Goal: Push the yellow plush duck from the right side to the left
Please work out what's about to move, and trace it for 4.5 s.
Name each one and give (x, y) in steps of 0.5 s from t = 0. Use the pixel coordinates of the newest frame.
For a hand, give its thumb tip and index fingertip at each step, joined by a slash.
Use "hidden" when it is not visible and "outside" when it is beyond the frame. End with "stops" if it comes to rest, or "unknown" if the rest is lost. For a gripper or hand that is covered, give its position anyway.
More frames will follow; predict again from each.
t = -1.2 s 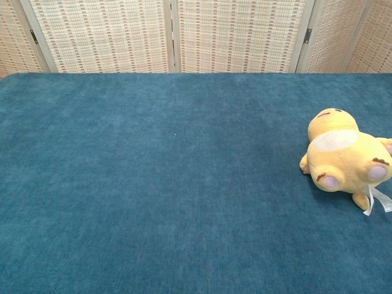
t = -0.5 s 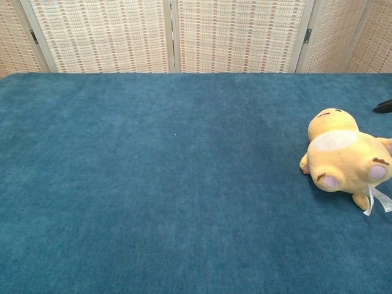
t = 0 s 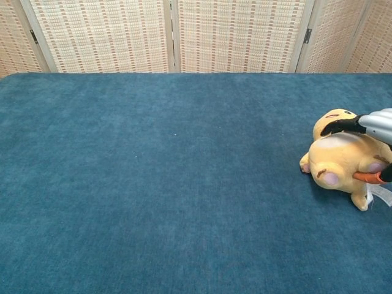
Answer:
yellow plush duck: (346, 154) (295, 136) (172, 148) (148, 166) (144, 167) (145, 167) (145, 167) (130, 167) (49, 141) (25, 177)
right robot hand: (353, 176)/(321, 135) (297, 152)/(275, 118) (179, 168)/(150, 124) (163, 186)/(122, 119) (188, 187)/(141, 95) outside outside outside outside outside
left robot hand: outside outside outside outside outside (44, 199)/(89, 114) (154, 202)/(198, 134) (149, 188)/(166, 156) (67, 157)/(77, 129) (38, 193)/(65, 151)

